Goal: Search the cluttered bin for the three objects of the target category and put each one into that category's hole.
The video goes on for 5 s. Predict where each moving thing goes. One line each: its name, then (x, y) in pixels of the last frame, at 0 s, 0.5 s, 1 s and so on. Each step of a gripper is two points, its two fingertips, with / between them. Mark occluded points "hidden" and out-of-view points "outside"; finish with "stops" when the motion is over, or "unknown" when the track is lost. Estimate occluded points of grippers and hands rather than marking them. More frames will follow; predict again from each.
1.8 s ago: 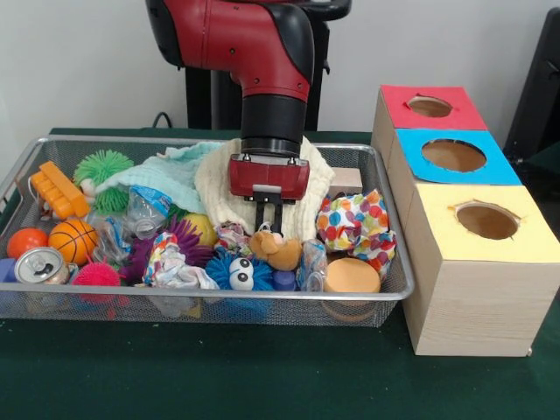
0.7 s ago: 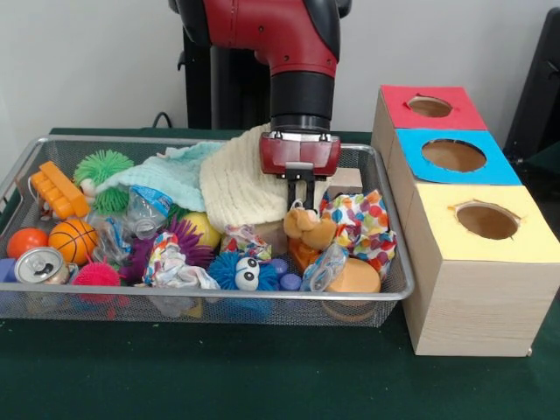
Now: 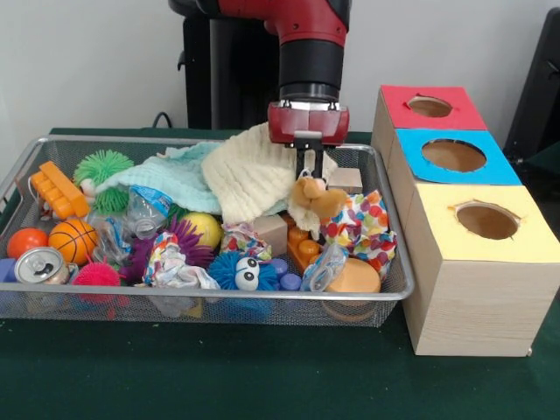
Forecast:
small brown plush animal: (318, 197) (346, 145) (357, 114) (359, 109) (359, 109) (356, 115) (357, 113) (339, 155) (334, 166) stops
cream cloth: (264, 173) (289, 160) (313, 151) (313, 151) (313, 150) (313, 153) (313, 150) (306, 161) stops
gripper: (305, 193)/(305, 193) (332, 137)/(332, 137) (341, 111)/(341, 111) (342, 107)/(342, 107) (341, 108)/(341, 108) (340, 114)/(340, 114) (342, 109)/(342, 109) (356, 113)/(326, 110) (355, 116)/(326, 113) (353, 118)/(324, 115) (343, 129)/(315, 126)

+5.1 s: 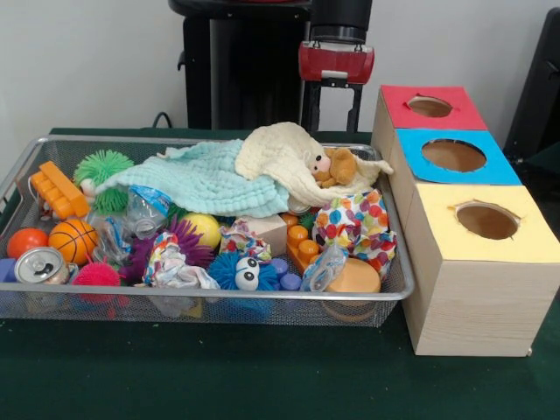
small brown plush animal: (334, 166) (334, 166) (335, 167) (335, 167) (336, 169) (337, 170) (340, 172) (345, 173) (352, 178) (352, 178) (361, 174)
gripper: (343, 129)/(315, 127) (338, 137)/(310, 135) (337, 145)/(310, 142) (339, 155)/(311, 152) (339, 160)/(311, 157) (341, 159)/(313, 157) (348, 158)/(318, 157) (355, 158)/(325, 156) (341, 161)/(341, 161) (342, 162)/(342, 162) (349, 156)/(349, 156)

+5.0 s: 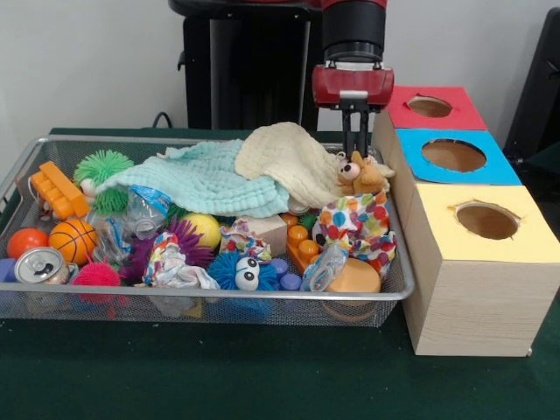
small brown plush animal: (361, 174) (377, 151) (385, 130) (396, 113) (399, 116) (393, 119) (386, 98) (345, 162) (337, 175) stops
gripper: (349, 157)/(349, 157) (364, 132)/(364, 132) (370, 107)/(370, 107) (384, 87)/(384, 87) (388, 90)/(388, 90) (381, 105)/(381, 105) (395, 89)/(395, 89) (400, 74)/(400, 74) (395, 67)/(395, 67) (388, 67)/(361, 63) (375, 71)/(347, 67)

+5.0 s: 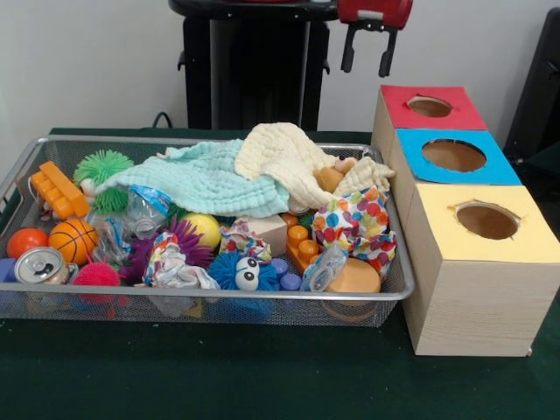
gripper: (374, 72)/(347, 68) (371, 81)/(343, 78) (370, 89)/(342, 86) (359, 103)/(330, 99) (353, 116)/(325, 112) (353, 126)/(325, 123) (343, 142)/(315, 138) (338, 154)/(310, 150) (340, 155)/(312, 151) (345, 158)/(317, 154) (350, 159)/(320, 156)

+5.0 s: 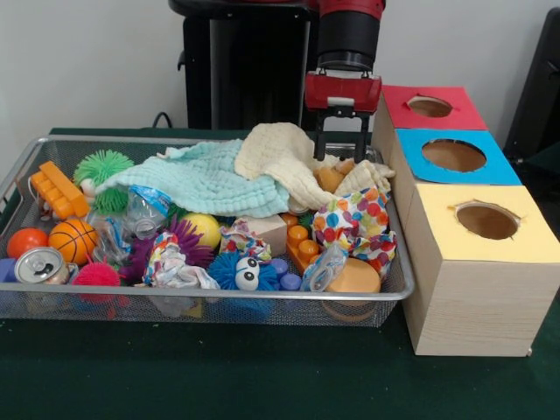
small brown plush animal: (338, 176) (338, 176) (338, 176) (339, 176) (341, 177) (343, 176) (349, 168) (358, 144) (366, 119) (384, 98) (401, 94)
gripper: (350, 159)/(320, 156) (351, 159)/(322, 156) (351, 162)/(322, 160) (356, 168)/(328, 166) (357, 172)/(336, 170) (347, 171)/(345, 171) (353, 162)/(351, 162) (360, 135)/(358, 135) (367, 109)/(365, 108) (387, 88)/(385, 88) (404, 85)/(401, 85)

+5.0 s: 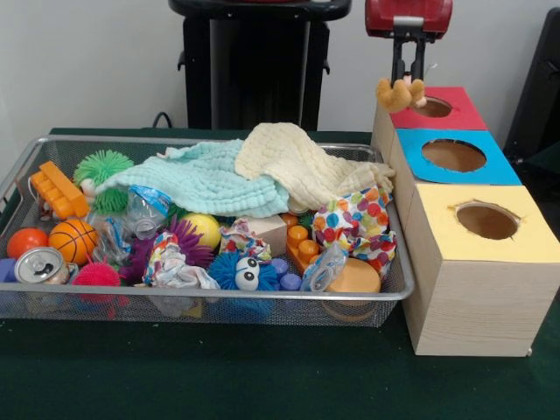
small brown plush animal: (401, 94) (401, 102) (401, 111) (407, 106) (410, 99) (411, 99) (415, 98) (422, 97) (423, 99) stops
gripper: (404, 85)/(401, 85) (403, 95)/(401, 95) (403, 104)/(401, 104) (411, 99)/(409, 99) (413, 92)/(411, 92) (413, 92)/(411, 91) (418, 91)/(416, 90) (426, 89)/(424, 89) (440, 92)/(416, 89) (445, 95)/(416, 91) (446, 96)/(417, 92)

